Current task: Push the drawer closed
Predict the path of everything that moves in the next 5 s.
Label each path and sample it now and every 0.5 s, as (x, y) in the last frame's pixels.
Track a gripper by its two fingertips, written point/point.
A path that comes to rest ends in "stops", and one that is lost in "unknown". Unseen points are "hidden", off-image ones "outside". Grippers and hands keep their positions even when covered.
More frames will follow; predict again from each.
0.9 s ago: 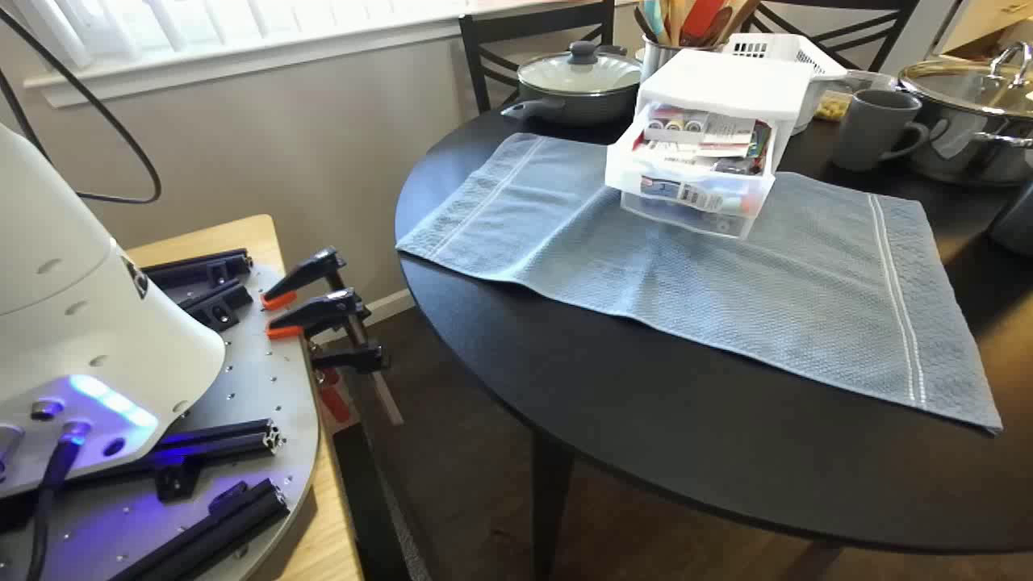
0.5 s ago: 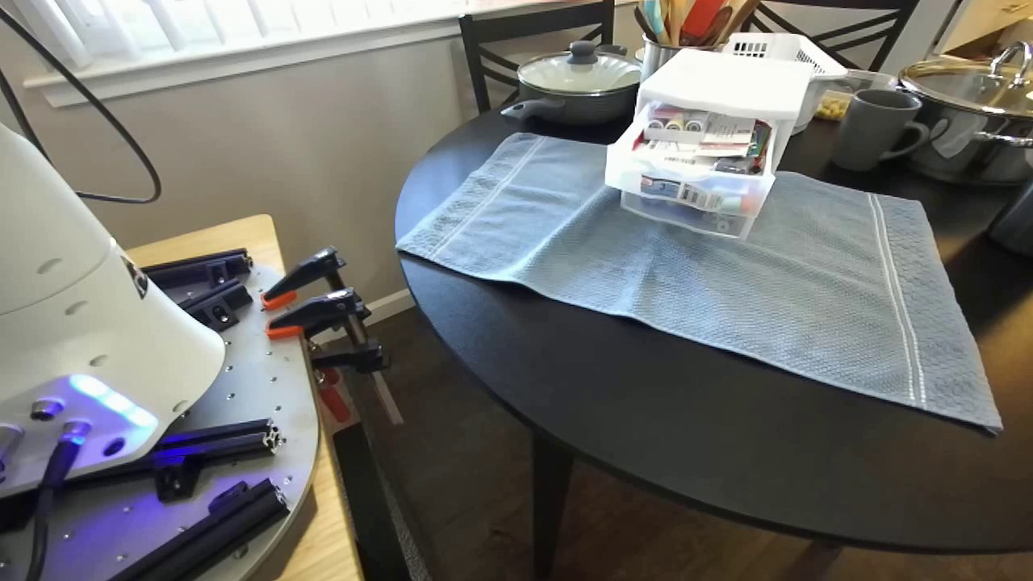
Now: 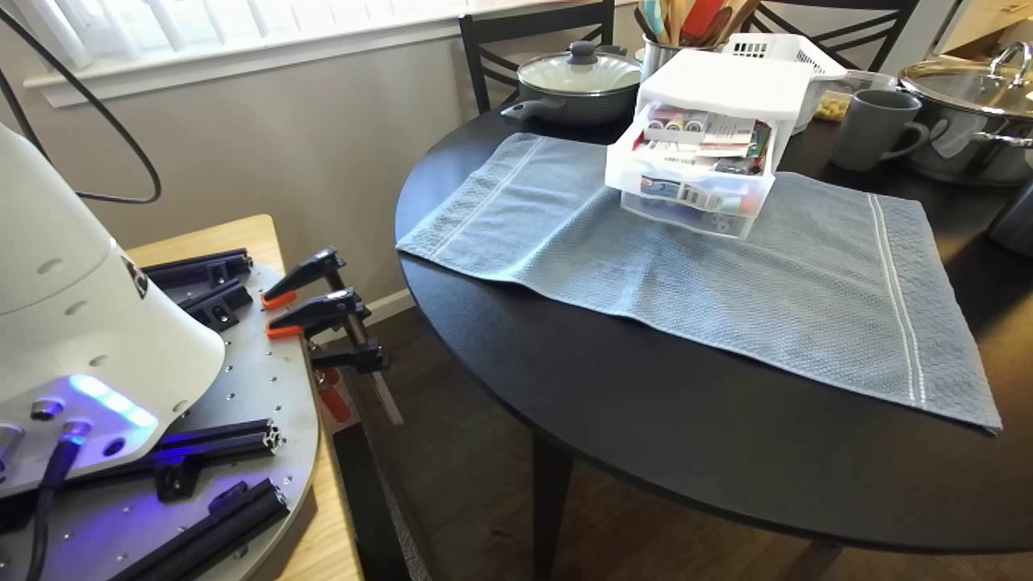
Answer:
clear plastic drawer with batteries: (697, 153) (697, 153) (697, 153) (697, 153) (697, 153) (697, 153) (697, 153) (697, 153) (697, 153) (701, 139) (709, 124)
gripper: outside outside outside outside (676, 97)/(696, 52) (674, 157)/(685, 140) (672, 204)/(673, 203) (685, 190)/(685, 189) (698, 200)/(698, 199) (697, 183)/(697, 183) (708, 151)/(708, 150)

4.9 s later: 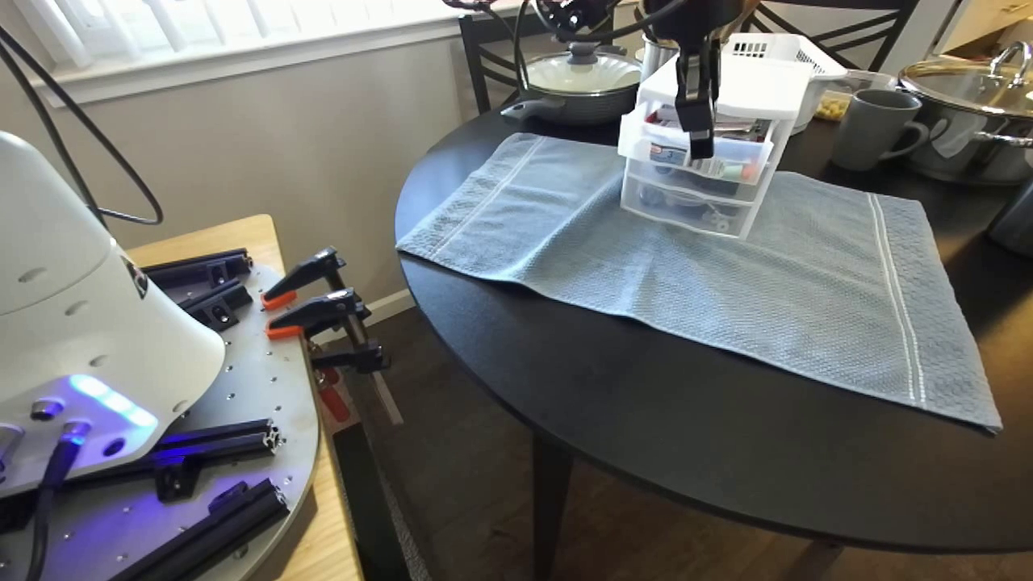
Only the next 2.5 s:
clear plastic drawer with batteries: (707, 127) (716, 115) stops
gripper: (704, 158)/(704, 158) (712, 147)/(712, 146) (714, 141)/(714, 140) (716, 140)/(716, 140) (727, 109)/(727, 109) (701, 61)/(701, 60)

